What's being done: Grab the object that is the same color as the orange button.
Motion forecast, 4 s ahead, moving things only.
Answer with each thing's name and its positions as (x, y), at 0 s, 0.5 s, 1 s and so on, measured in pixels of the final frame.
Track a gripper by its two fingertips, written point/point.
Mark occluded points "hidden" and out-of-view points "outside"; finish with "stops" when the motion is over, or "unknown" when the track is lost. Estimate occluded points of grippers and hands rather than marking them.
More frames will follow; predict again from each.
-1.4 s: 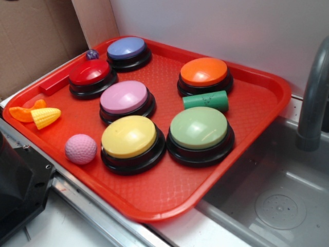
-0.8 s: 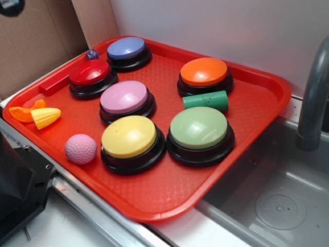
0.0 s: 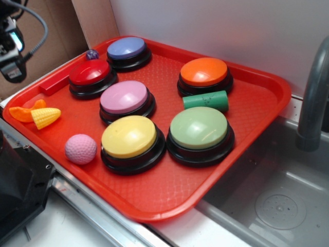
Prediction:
orange toy fruit slice: (27, 112) (27, 112) (27, 112) (27, 112) (27, 112) (27, 112) (27, 111) (20, 91) (25, 47)
yellow toy corn: (45, 117) (45, 117) (45, 117) (47, 117) (53, 115) (59, 113) stops
robot's right gripper: (24, 50)/(27, 72) (33, 75)/(30, 98) (24, 82)/(19, 104) (31, 86)/(29, 108) (42, 92)/(40, 114) (47, 99)/(46, 120) (45, 108)/(46, 119) (40, 95)/(44, 103) (43, 50)/(52, 57)

